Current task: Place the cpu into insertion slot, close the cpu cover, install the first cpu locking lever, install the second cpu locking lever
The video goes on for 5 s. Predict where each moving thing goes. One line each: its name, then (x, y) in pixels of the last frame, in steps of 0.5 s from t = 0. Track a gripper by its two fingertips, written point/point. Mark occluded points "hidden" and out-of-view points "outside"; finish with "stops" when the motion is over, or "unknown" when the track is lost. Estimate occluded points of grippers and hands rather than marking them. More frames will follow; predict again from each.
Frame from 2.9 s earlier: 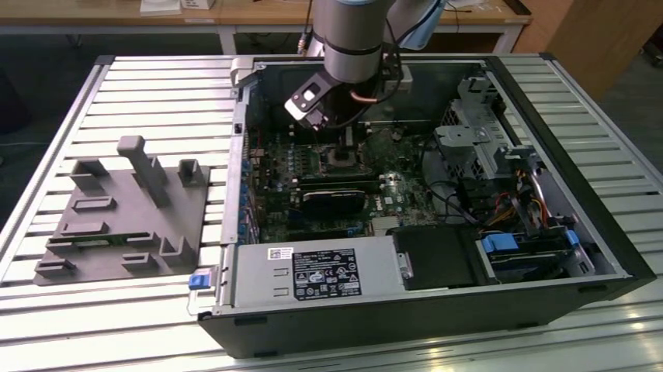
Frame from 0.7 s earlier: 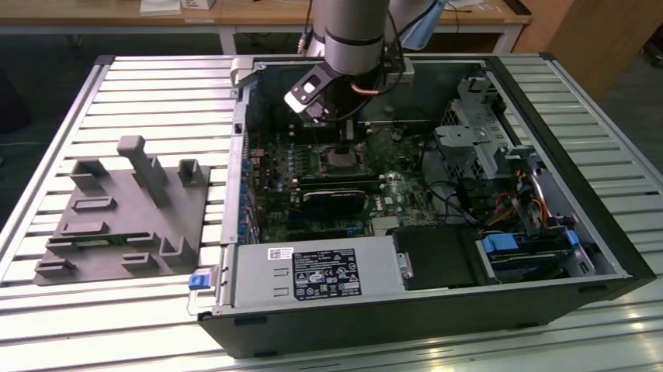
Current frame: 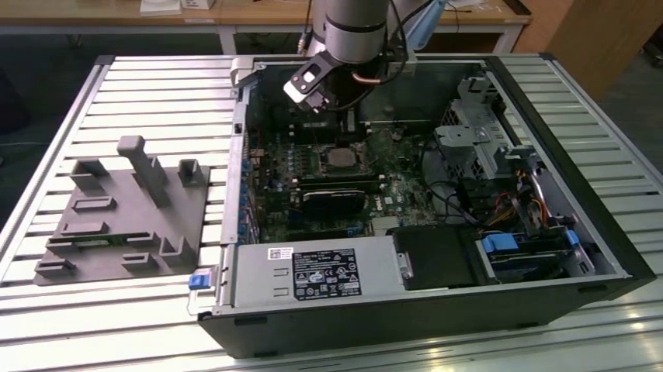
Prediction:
gripper: (342, 153)/(342, 153) (343, 148)/(343, 148) (343, 145)/(343, 144) (343, 145)/(343, 144) (343, 145)/(343, 145) (343, 144)/(343, 144) (344, 141)/(344, 141) (344, 138)/(344, 138) stops

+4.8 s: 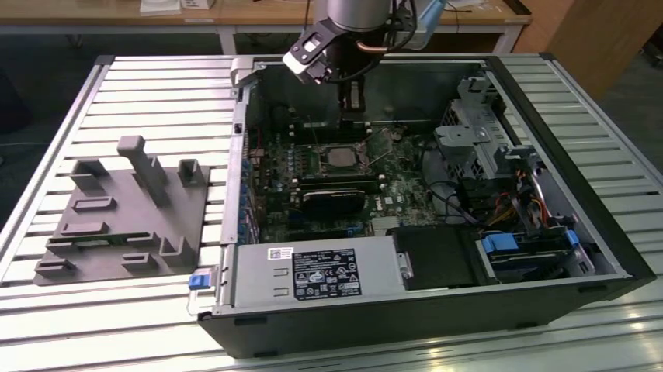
gripper: (345, 136)/(345, 135) (347, 135)/(347, 135) (351, 135)/(351, 135) (355, 135)/(355, 135) (358, 135)/(358, 135) (362, 135)/(362, 134) (368, 134)/(368, 134) (373, 134)/(373, 134) (378, 134)/(378, 134) (383, 134)/(383, 133) (389, 133)/(389, 133)

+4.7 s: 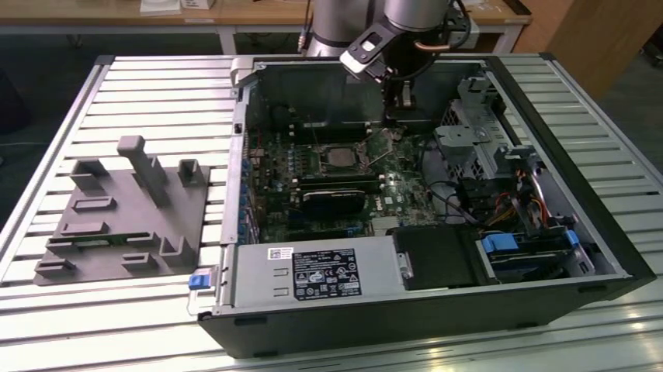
gripper: (385, 133)/(385, 133) (391, 133)/(391, 133) (396, 133)/(395, 133) (398, 135)/(398, 134) (400, 137)/(400, 137) (399, 141)/(399, 140) (398, 144)/(398, 144) (398, 147)/(398, 147) stops

